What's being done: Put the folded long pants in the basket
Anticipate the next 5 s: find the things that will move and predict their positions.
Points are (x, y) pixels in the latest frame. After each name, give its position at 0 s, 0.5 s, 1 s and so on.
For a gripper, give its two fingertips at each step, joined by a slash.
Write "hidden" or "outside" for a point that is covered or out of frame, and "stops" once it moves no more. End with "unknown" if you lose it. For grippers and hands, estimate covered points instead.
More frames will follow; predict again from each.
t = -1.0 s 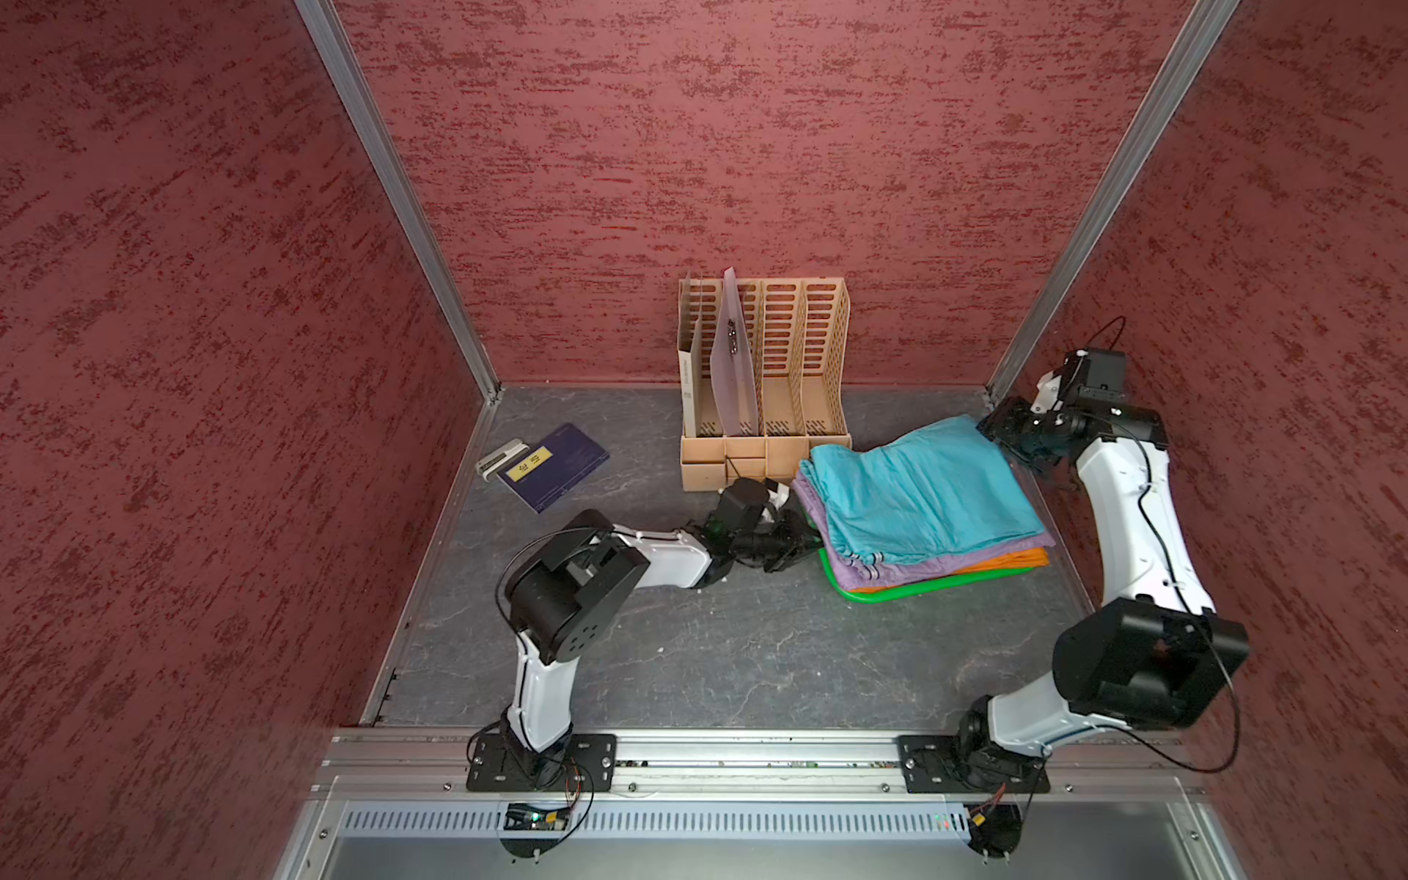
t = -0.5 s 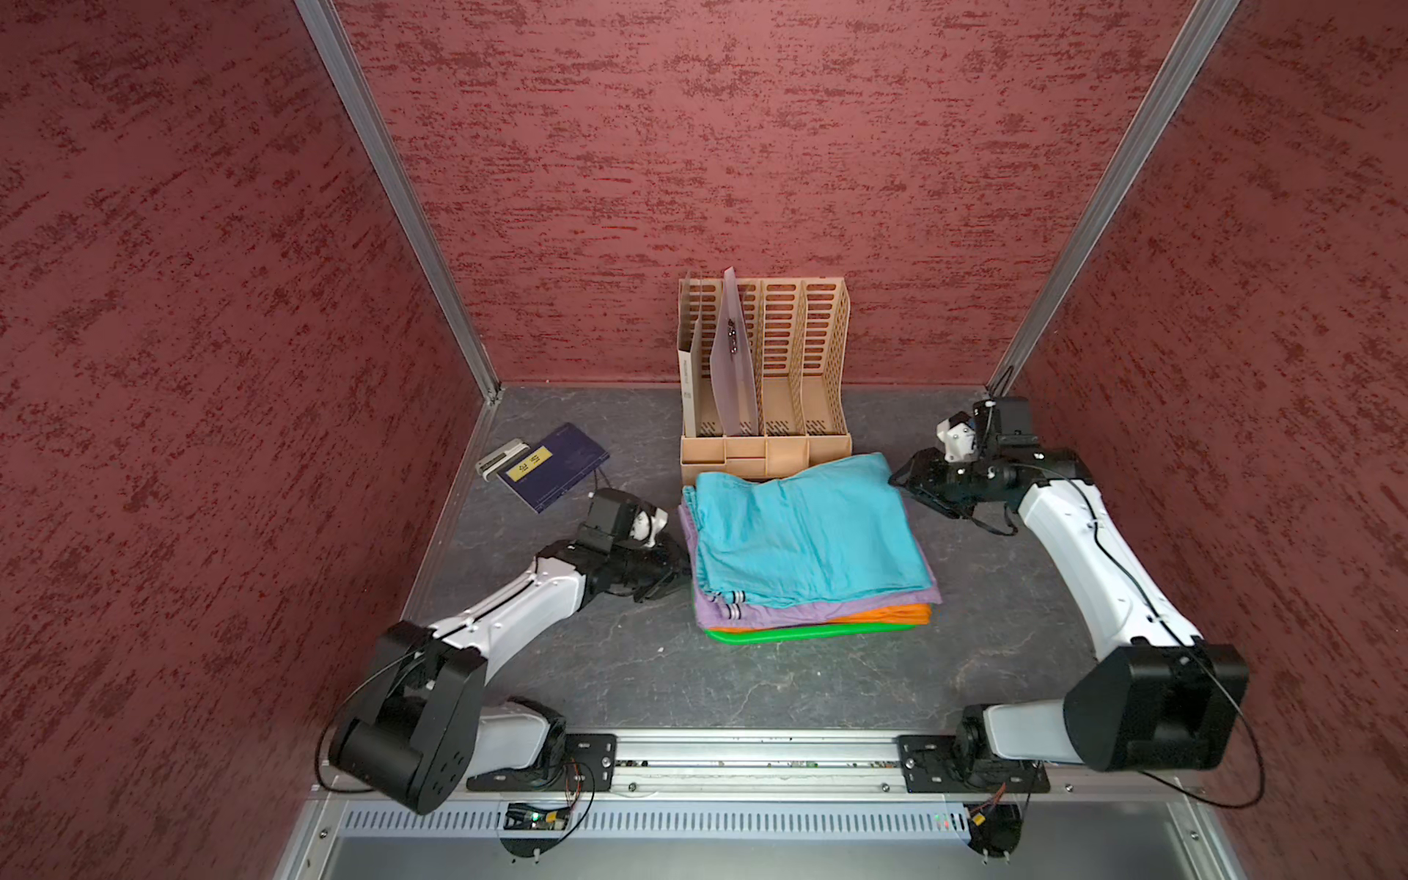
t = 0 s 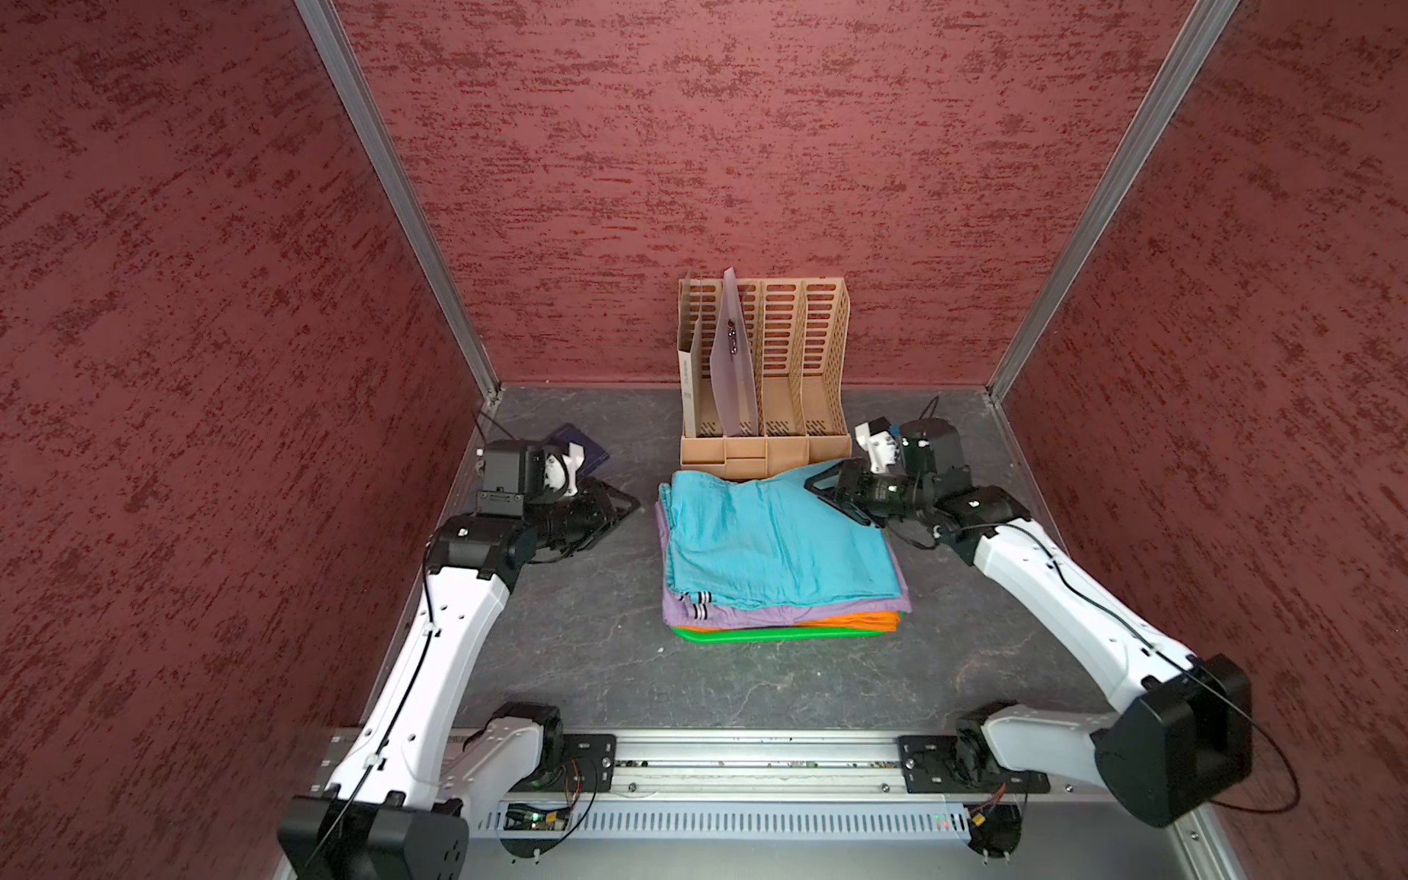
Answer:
robot's left gripper: (627, 517)/(639, 506) (753, 515)/(755, 514) (694, 503)/(697, 501) (735, 526)/(739, 524) (701, 582)/(703, 581) (695, 524)/(699, 521) (729, 505)/(732, 503) (685, 501)/(690, 496) (710, 548)/(718, 545) (671, 589)/(678, 584) (664, 530)/(671, 525)
robot's right gripper: (807, 484)/(820, 495) (766, 489)/(774, 496) (838, 474)/(840, 477) (795, 477)/(798, 479) (841, 543)/(843, 546) (875, 484)/(877, 488) (793, 484)/(796, 489) (844, 470)/(847, 475) (821, 500)/(827, 506) (855, 567)/(866, 574) (868, 498)/(876, 506)

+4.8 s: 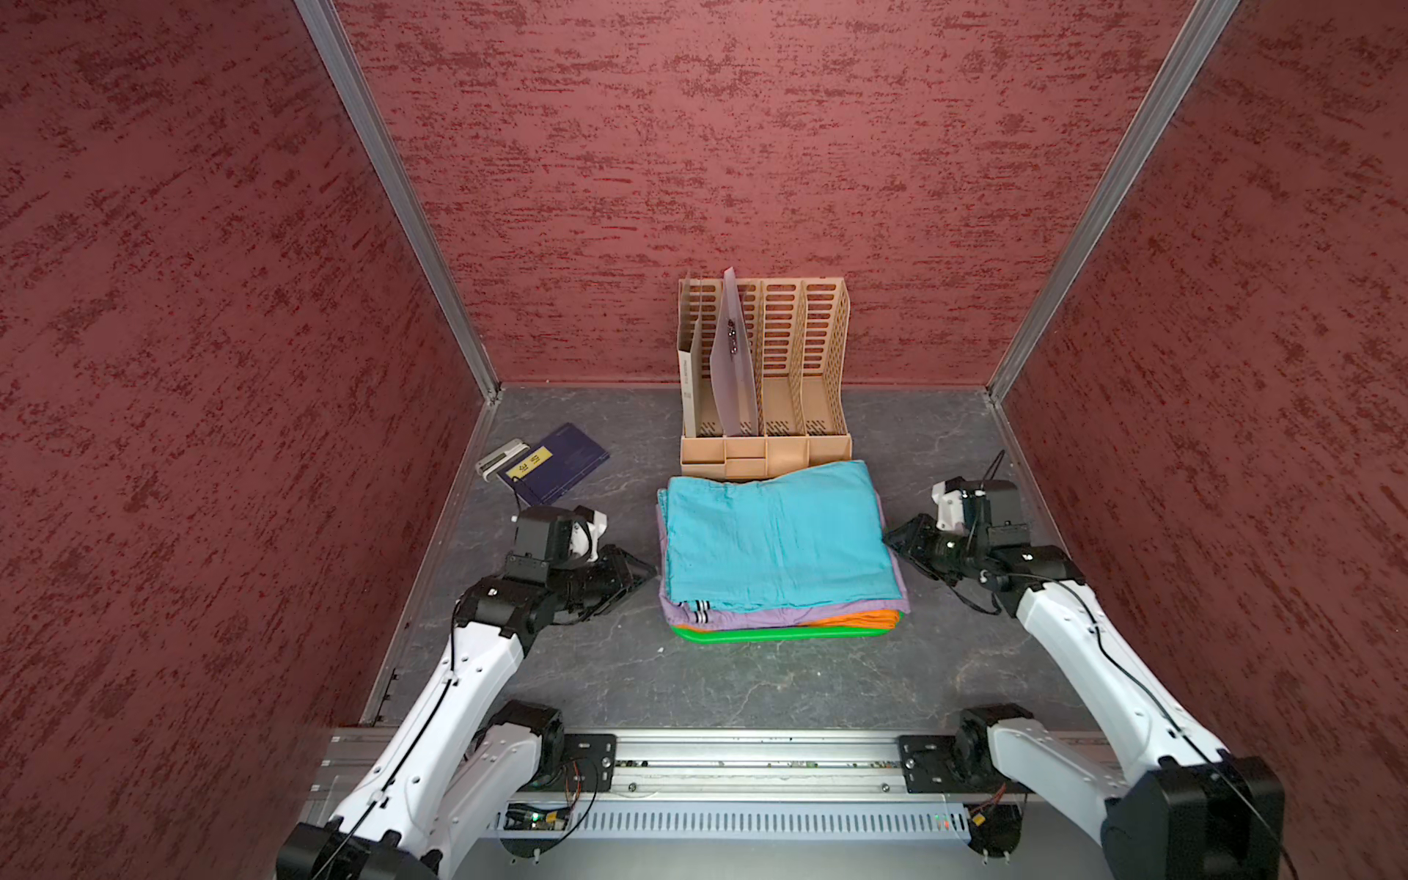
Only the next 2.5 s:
robot's left gripper: (644, 582)/(656, 573) (714, 497)/(718, 495) (668, 493)/(678, 484) (532, 522)/(586, 500) (543, 512)/(596, 505) (552, 491)/(604, 488)
robot's right gripper: (883, 540)/(894, 547) (826, 481)/(832, 487) (856, 467)/(861, 475) (930, 503)/(978, 527) (921, 504)/(971, 518) (901, 486)/(952, 490)

